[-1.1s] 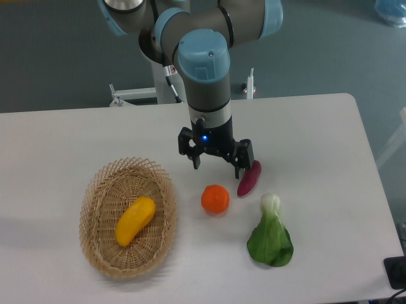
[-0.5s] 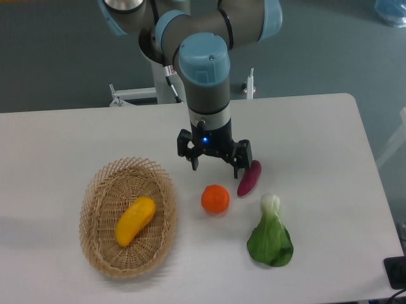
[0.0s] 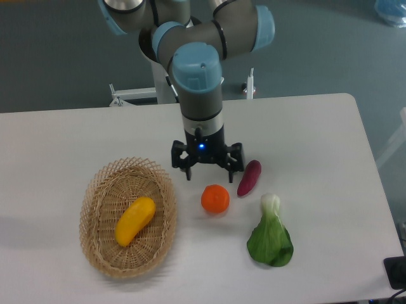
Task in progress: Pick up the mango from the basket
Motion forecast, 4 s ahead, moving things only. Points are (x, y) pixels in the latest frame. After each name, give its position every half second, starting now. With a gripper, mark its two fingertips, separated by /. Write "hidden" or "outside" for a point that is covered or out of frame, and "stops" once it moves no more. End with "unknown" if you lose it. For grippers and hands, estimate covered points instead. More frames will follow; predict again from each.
yellow mango: (135, 220) (135, 220) (135, 220) (135, 220) (134, 221) (135, 222) (166, 214) (239, 191) (282, 174)
gripper: (231, 180)/(193, 178) (180, 193)/(144, 188) (157, 213)/(124, 203) (151, 216)/(121, 204) (152, 216)/(122, 204) (145, 214)/(129, 208) (169, 206)/(151, 201) (266, 177)/(247, 172) (304, 164)/(285, 159)

